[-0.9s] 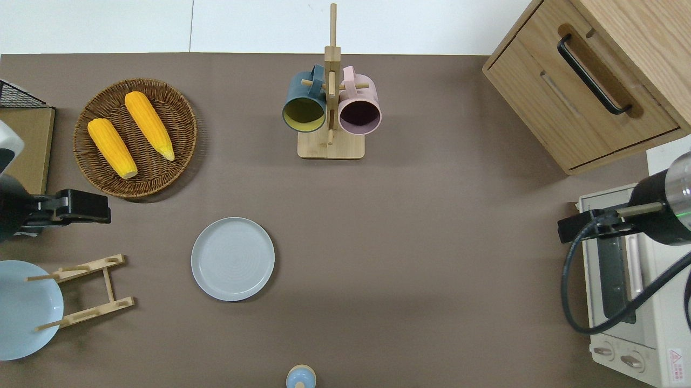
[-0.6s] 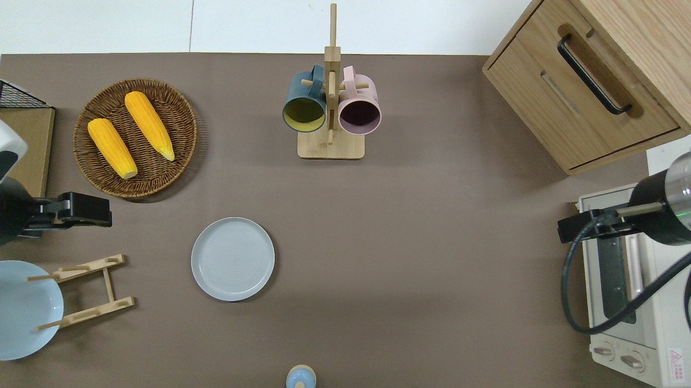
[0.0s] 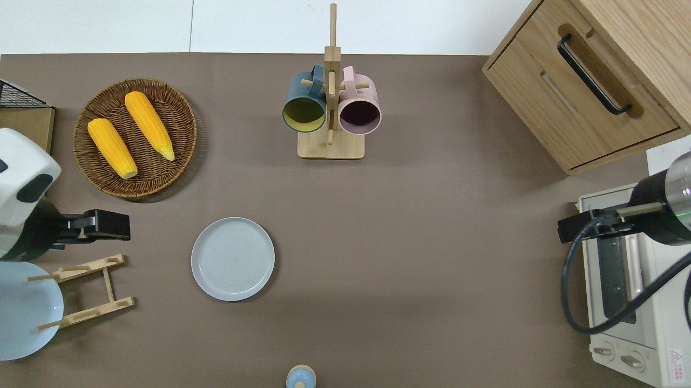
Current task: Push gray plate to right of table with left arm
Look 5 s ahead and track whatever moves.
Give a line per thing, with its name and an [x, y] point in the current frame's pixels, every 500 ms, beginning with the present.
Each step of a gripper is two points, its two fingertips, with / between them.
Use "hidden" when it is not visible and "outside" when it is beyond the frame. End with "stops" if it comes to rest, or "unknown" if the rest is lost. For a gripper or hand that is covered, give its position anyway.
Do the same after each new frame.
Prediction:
gray plate: [233, 259] [233, 259] [233, 259] [233, 259] [235, 259] [239, 259] [244, 258] [271, 259] [320, 262] [361, 261] [382, 260]
robot's left gripper: [127, 234]/[65, 244] [176, 262]/[126, 270] [200, 271]/[157, 279] [213, 268]/[173, 275] [217, 265]/[190, 270] [205, 265]/[202, 265] [204, 265]/[203, 265] [234, 269]/[234, 269] [285, 275]/[284, 275] [327, 277]/[327, 278] [349, 276]/[349, 276]

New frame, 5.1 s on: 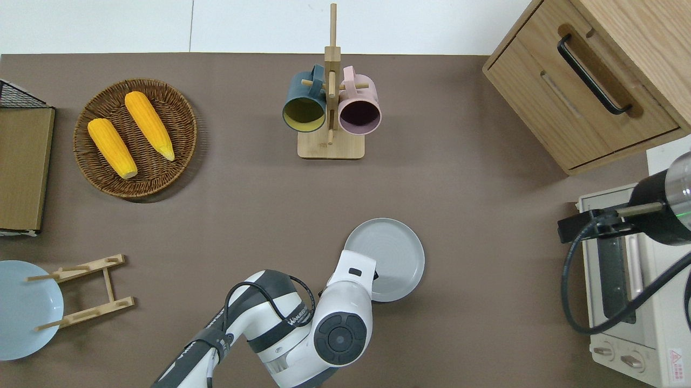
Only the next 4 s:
robot's left gripper: [350, 275]/[349, 276] [358, 266]/[333, 278] [353, 257]/[317, 273] [315, 243]/[273, 254] [233, 232]/[182, 238] [184, 226]/[127, 235] [134, 226]/[68, 241] [112, 222]/[46, 240] [104, 218]/[39, 236]

